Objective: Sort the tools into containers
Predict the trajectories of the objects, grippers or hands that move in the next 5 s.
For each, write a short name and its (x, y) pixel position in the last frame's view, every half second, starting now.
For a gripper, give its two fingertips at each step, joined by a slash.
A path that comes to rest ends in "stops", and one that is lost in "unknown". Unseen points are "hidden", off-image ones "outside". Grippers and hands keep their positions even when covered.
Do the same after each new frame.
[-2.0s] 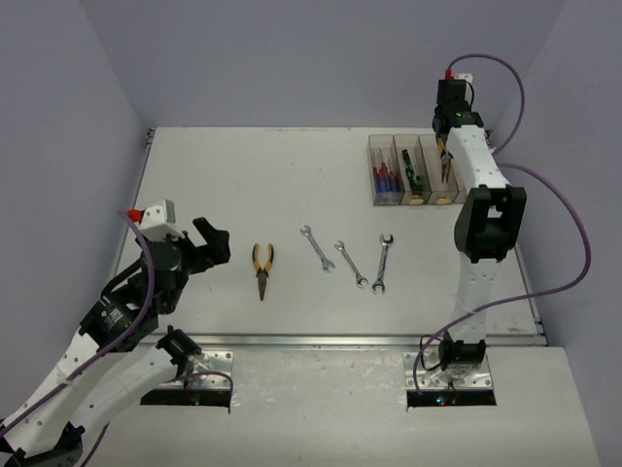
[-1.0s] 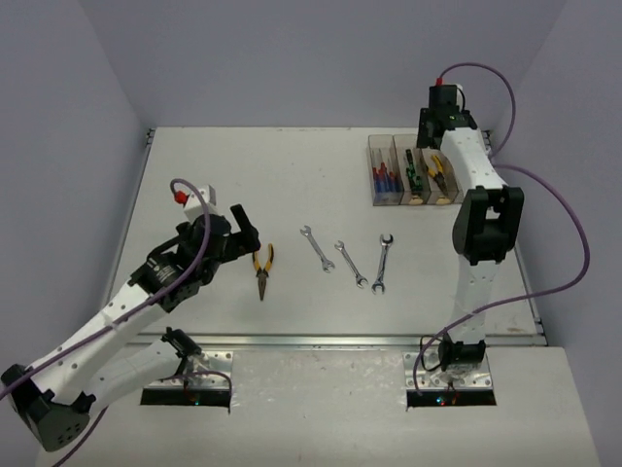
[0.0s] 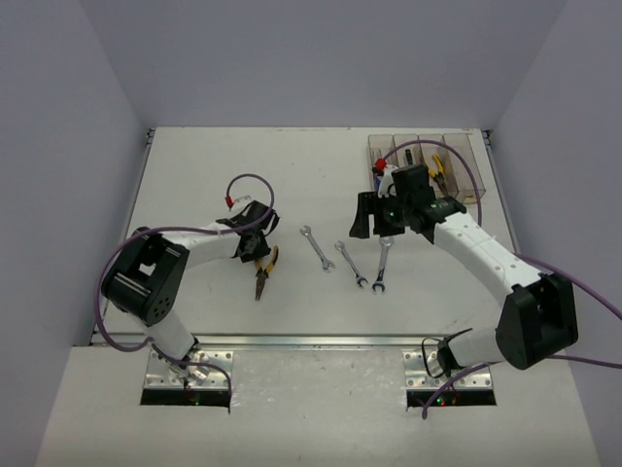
yellow-handled pliers: (263, 270) (281, 273) (295, 270) (302, 262) (364, 211) (433, 164) (441, 170) stops
robot's left gripper: (255, 255)/(261, 254) (259, 260)/(260, 259) (285, 251)/(286, 251) (287, 247)/(289, 246) (246, 223)/(278, 209) (220, 245)/(258, 246) (224, 247)/(260, 249) (221, 245)/(257, 246) (218, 244)/(254, 244) stops
robot's right gripper: (351, 233)/(372, 231) (331, 248)/(351, 246) (298, 270)/(306, 270) (290, 273)/(291, 273) (347, 223)/(350, 224) (437, 139)/(441, 139) (436, 167)/(452, 165) (409, 175)/(443, 175) (360, 241)/(390, 241) (371, 261)/(389, 262) (376, 261)/(384, 262)

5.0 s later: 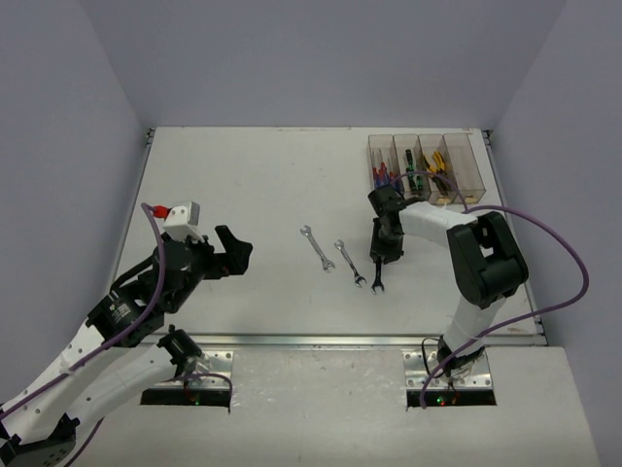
large silver wrench: (379, 265) (380, 265) (389, 259) (416, 225) (442, 183) (461, 173) hidden hidden (456, 172) stops
robot's right gripper: (377, 261)/(384, 262) (381, 261)/(383, 261) (389, 256)/(391, 256) (414, 226)/(416, 227) (447, 177)/(449, 177) (474, 160)/(476, 160) (461, 163)/(475, 161) (415, 152)/(446, 151) (346, 271)/(365, 265) (340, 268)/(353, 264) (347, 263)/(353, 260)

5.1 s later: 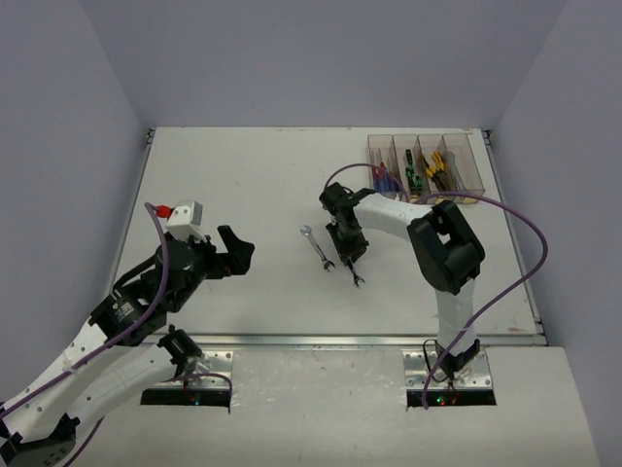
small silver wrench: (350, 264) (355, 262) (404, 221) (454, 173) hidden hidden (458, 175) (458, 175) (458, 175) (458, 175) hidden
medium silver wrench: (317, 248) (317, 248) (317, 248) (317, 248) (317, 248) (317, 248) (317, 248) (317, 248) (318, 248) (319, 247) (410, 186)
robot's right gripper: (347, 263)/(353, 261) (352, 262)/(352, 262) (392, 231)/(392, 231) (459, 160)/(459, 160) (463, 150)/(465, 149) (446, 152)/(465, 147) (319, 228)/(342, 220) (313, 245)/(322, 241) (314, 248)/(322, 245) (318, 246)/(319, 245) (390, 187)/(391, 187)

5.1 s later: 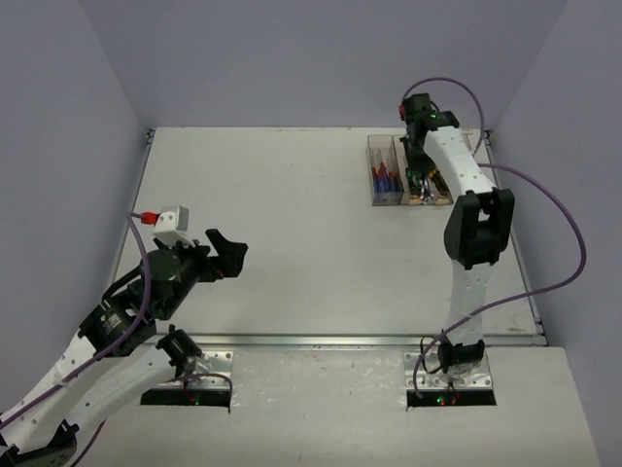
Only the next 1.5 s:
medium silver wrench: (423, 178) (451, 171) hidden hidden
robot's left gripper: (212, 244)/(246, 244) (214, 244)/(248, 245) (216, 244)/(250, 245) (212, 236)/(249, 231)
robot's right gripper: (421, 175)/(422, 175) (461, 155)/(462, 155) (453, 166)/(472, 159) (414, 215)/(452, 214)

